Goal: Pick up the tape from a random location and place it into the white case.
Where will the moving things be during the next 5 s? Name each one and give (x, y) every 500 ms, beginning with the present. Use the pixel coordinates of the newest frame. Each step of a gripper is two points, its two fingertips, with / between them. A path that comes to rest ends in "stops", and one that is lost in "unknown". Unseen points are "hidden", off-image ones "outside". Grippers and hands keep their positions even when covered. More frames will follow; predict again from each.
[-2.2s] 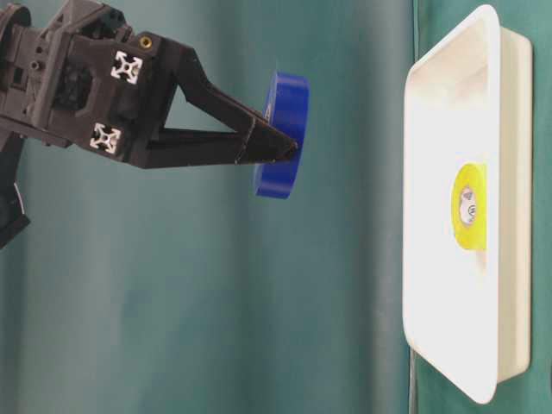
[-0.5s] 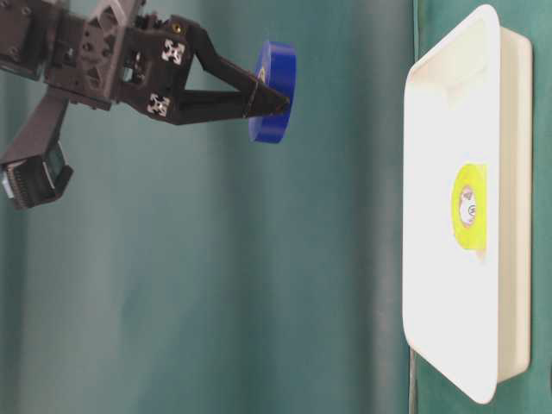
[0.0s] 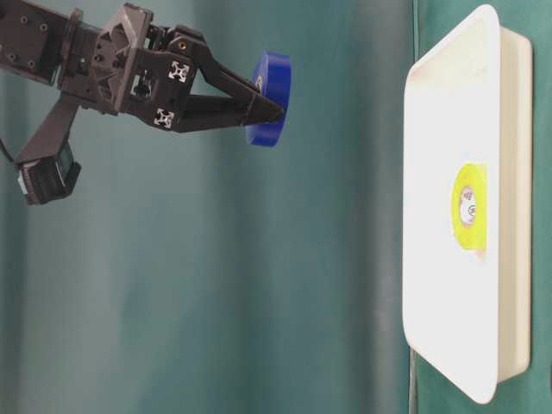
blue tape roll: (268, 98) (268, 99) (297, 94) (379, 100) (446, 105) (463, 105) (473, 107) (480, 108) stops
right gripper: (283, 114)/(277, 108) (283, 114)/(277, 108) (312, 108)/(305, 103) (399, 112)/(390, 108) (470, 116)/(460, 112) (439, 122)/(428, 113) (365, 132)/(352, 115) (261, 129)/(253, 107) (220, 126)/(220, 110) (200, 104)/(202, 94) (172, 46)/(170, 32)

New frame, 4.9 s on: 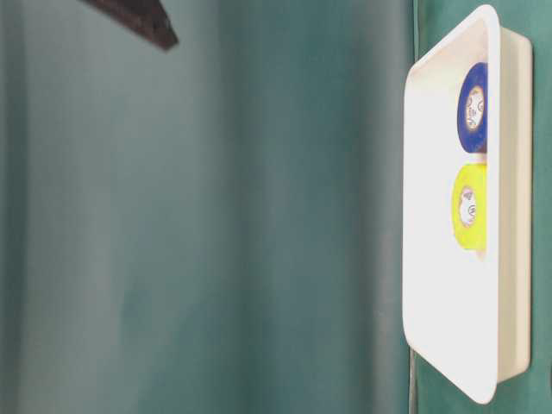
left gripper: outside outside outside outside outside outside outside (297, 336)/(328, 402) (345, 282)/(384, 372) (373, 289)/(413, 368) (377, 272)/(422, 344)

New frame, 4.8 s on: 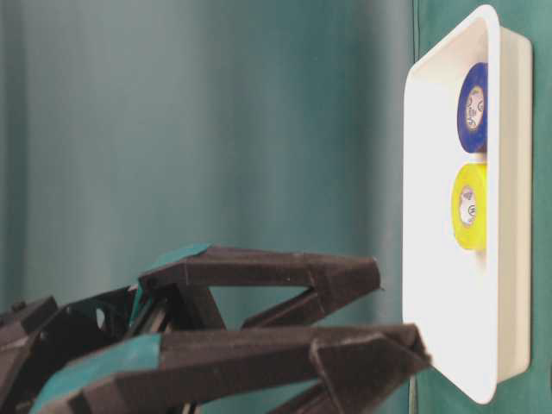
left gripper: (378, 273)/(424, 347) (376, 270)/(420, 340) (386, 262)/(433, 326) (446, 244)/(505, 297) (523, 264)/(539, 322) (550, 268)/(550, 330) (550, 263)/(550, 326) (550, 263)/(550, 323) (550, 276)/(550, 314) (550, 294)/(550, 315) (471, 326)/(472, 348)

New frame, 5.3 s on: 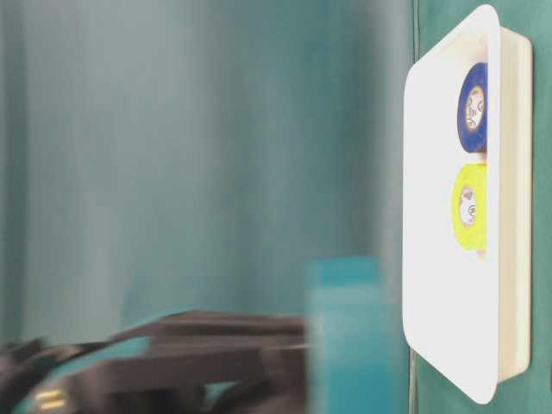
teal tape roll: (354, 350) (174, 359) (174, 361) (174, 361) (183, 346) (256, 299) (258, 284) (257, 288) (257, 288) (257, 288) (333, 290)
left gripper: (367, 345)/(371, 368) (220, 355)/(223, 376) (220, 357)/(223, 378) (220, 357)/(223, 378) (222, 340)/(224, 357) (261, 295)/(266, 302) (263, 283)/(268, 287) (262, 287)/(267, 292) (262, 287)/(267, 292) (262, 287)/(267, 292) (336, 291)/(340, 296)

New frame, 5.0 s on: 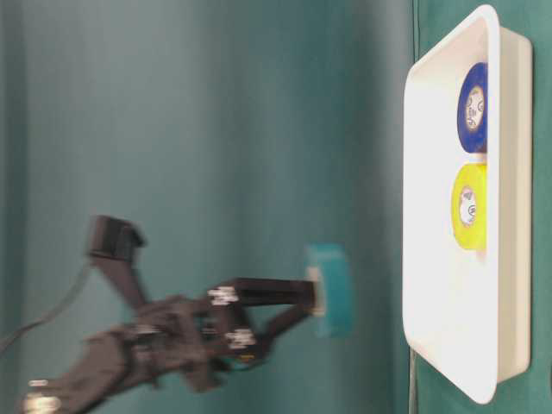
teal tape roll: (330, 290) (440, 310) (440, 303) (472, 303) (479, 303) stops
left gripper: (333, 291)/(337, 296) (445, 309)/(449, 313) (444, 301)/(449, 305) (444, 298)/(449, 303) (373, 300)/(378, 305) (343, 292)/(363, 301) (318, 270)/(341, 287) (240, 270)/(248, 292) (175, 310)/(164, 340) (138, 361)/(119, 410) outside

